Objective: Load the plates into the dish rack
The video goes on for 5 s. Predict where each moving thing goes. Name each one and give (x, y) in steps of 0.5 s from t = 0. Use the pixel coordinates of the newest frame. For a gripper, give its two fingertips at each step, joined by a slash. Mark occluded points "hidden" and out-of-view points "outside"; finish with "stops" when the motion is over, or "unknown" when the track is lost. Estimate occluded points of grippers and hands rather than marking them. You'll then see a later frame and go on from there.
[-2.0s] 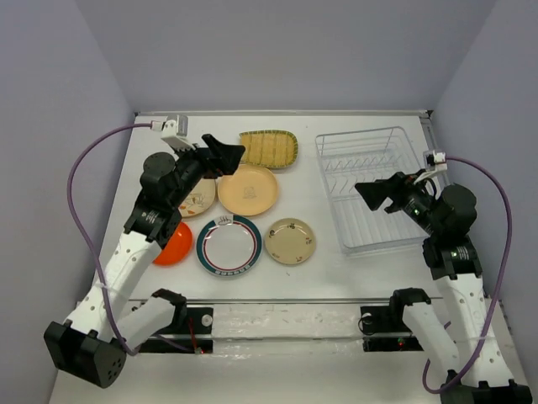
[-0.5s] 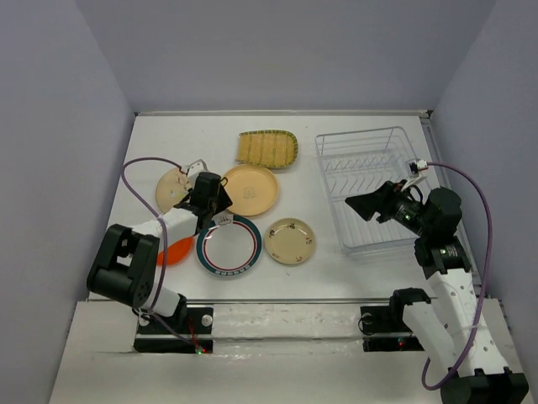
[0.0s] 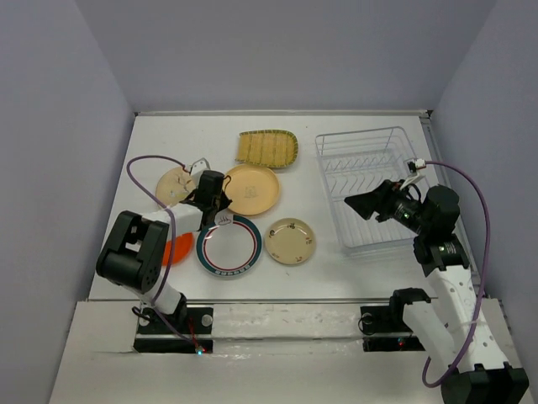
large yellow plate: (250, 190) (251, 189) (252, 174) (264, 180) (290, 171) (382, 125) (408, 129) (404, 143) (400, 157) stops
robot's left gripper: (222, 198)/(224, 197) (222, 192)/(222, 192) (218, 178)/(218, 178) (229, 174)/(229, 174) (226, 174)/(242, 177) (226, 188)/(251, 203) (226, 193)/(250, 211) (226, 195)/(251, 213) (226, 194)/(250, 212) (224, 193)/(250, 207) (204, 185)/(232, 186)
robot's right gripper: (345, 198)/(356, 196) (342, 197)/(353, 197) (326, 187)/(337, 186) (289, 185)/(303, 184) (290, 180)/(291, 180) (402, 131)/(405, 132) (429, 129)/(432, 129) (424, 139)/(427, 139) (417, 151)/(420, 151) (403, 154)/(429, 154) (368, 118)/(394, 124)

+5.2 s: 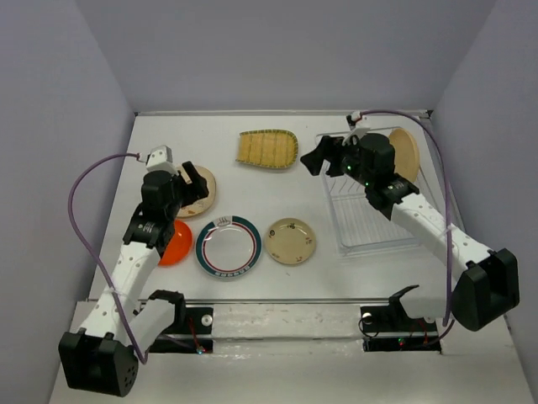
beige plate with bird pattern: (186, 191) (186, 191) (185, 191) (187, 185) (193, 176) (199, 174) (229, 168) (280, 165) (386, 143) (390, 153) (382, 161)
robot's left gripper: (180, 187)/(204, 179) (144, 206)/(159, 190) (148, 202)/(160, 189) (161, 189)/(163, 187) (168, 186)/(168, 186) (168, 177)/(168, 177) (196, 171)/(196, 171) (213, 168)/(232, 166) (227, 177)/(252, 188) (229, 182)/(254, 194) (228, 182)/(254, 193)
robot's right gripper: (305, 154)/(326, 152) (290, 173)/(307, 168) (292, 174)/(307, 167) (286, 180)/(300, 174) (260, 184)/(272, 179) (235, 169)/(251, 165) (247, 167)/(261, 165) (281, 167)/(282, 167) (402, 143)/(405, 144) (406, 146)/(410, 146) (393, 156)/(397, 156)

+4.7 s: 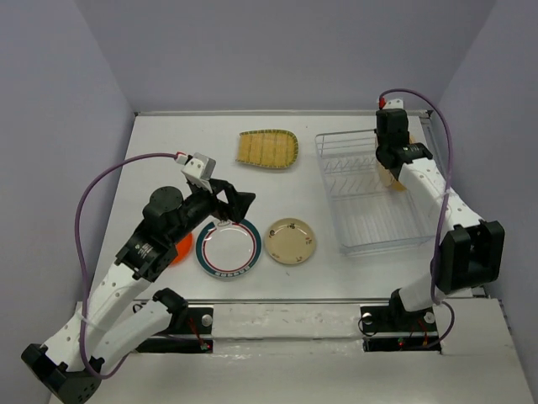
white plate with green and red rim: (229, 246) (229, 246) (229, 246) (229, 246) (229, 246) (220, 252) (302, 177) (359, 139) hidden hidden hidden
robot's left gripper: (228, 182)/(254, 194) (228, 181)/(254, 193) (224, 180)/(251, 190) (189, 176)/(220, 179) (190, 176)/(222, 179) stops
robot's right gripper: (399, 149)/(402, 148) (393, 156)/(401, 156) (372, 135)/(395, 139) (255, 208)/(263, 205) (239, 223)/(248, 220) (237, 230)/(237, 230) (321, 132)/(322, 132) (387, 131)/(387, 131) (395, 131)/(395, 131) (388, 132)/(388, 132) (383, 132)/(383, 132)

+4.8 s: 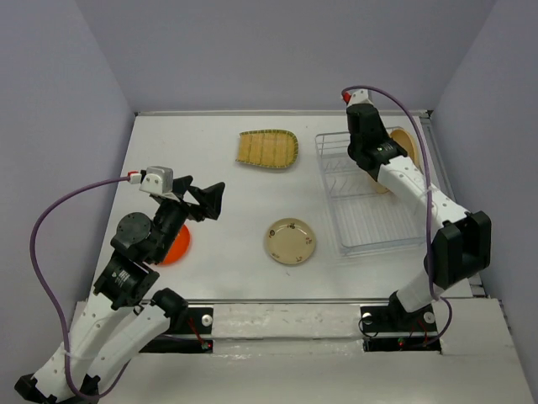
small orange plate: (166, 242) (166, 242) (166, 242) (166, 242) (166, 242) (166, 242) (171, 243) (234, 196) (324, 124) hidden hidden
robot's left gripper: (193, 176)/(224, 182) (193, 176)/(224, 182) (193, 176)/(224, 182) (195, 176)/(225, 182) (179, 176)/(210, 178) (168, 175)/(199, 176) (169, 176)/(201, 176) (172, 175)/(203, 177) (194, 175)/(223, 180) (211, 178)/(239, 185) (224, 182)/(250, 191)
robot's right gripper: (384, 132)/(384, 132) (382, 132)/(382, 132) (376, 150)/(376, 150) (367, 150)/(390, 148) (256, 175)/(269, 172) (191, 236)/(203, 235) (182, 237)/(184, 237) (226, 202)/(226, 202) (372, 136)/(372, 136) (384, 153)/(384, 153) (386, 150)/(386, 150)

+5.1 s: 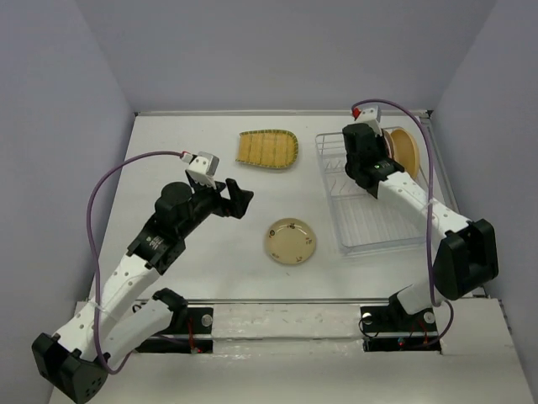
small cream plate with dark motifs: (290, 242) (290, 242) (290, 242) (292, 242) (293, 236) (288, 228) (290, 204) (328, 153) hidden hidden (355, 172)
robot's left gripper: (226, 184)/(252, 192) (242, 196)/(266, 204) (254, 218)/(277, 223) (260, 234)/(272, 234) (272, 231)/(273, 231) (265, 218)/(265, 218) (241, 193)/(258, 198) (219, 192)/(247, 200) stops
robot's right gripper: (388, 150)/(388, 150) (380, 154)/(380, 154) (366, 153)/(378, 152) (347, 159)/(359, 158) (306, 189)/(322, 184) (290, 214)/(301, 207) (294, 196)/(294, 196) (360, 128)/(360, 128) (376, 129)/(376, 129) (371, 140)/(371, 140) (356, 150)/(368, 145)

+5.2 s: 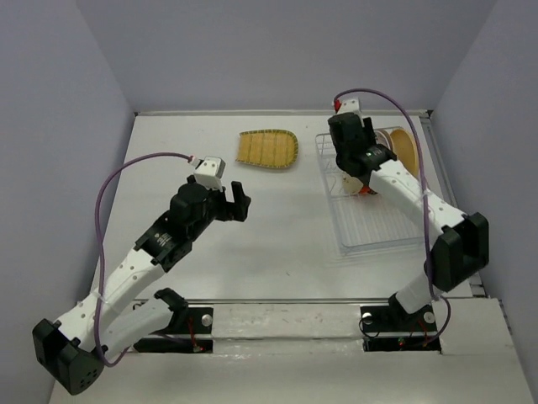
woven bamboo plate: (267, 149) (267, 149) (269, 148) (272, 150) (261, 170) (246, 176) (241, 176) (271, 155) (324, 151) (322, 160) (294, 187)
robot's left gripper: (221, 193)/(249, 198) (241, 182)/(260, 173) (248, 174)/(262, 160) (251, 150)/(251, 150) (234, 179)/(234, 178) (217, 183)/(218, 183) (216, 188)/(217, 187) (226, 198)/(232, 193) (228, 190)/(246, 193) (235, 190)/(256, 199) (258, 183)/(272, 187)
robot's right gripper: (352, 147)/(370, 143) (322, 172)/(339, 170) (315, 181)/(330, 178) (311, 183)/(326, 179) (294, 180)/(312, 174) (275, 208)/(291, 200) (258, 205)/(258, 205) (296, 174)/(298, 174) (357, 156)/(358, 156) (348, 173)/(350, 173) (322, 199)/(323, 199)

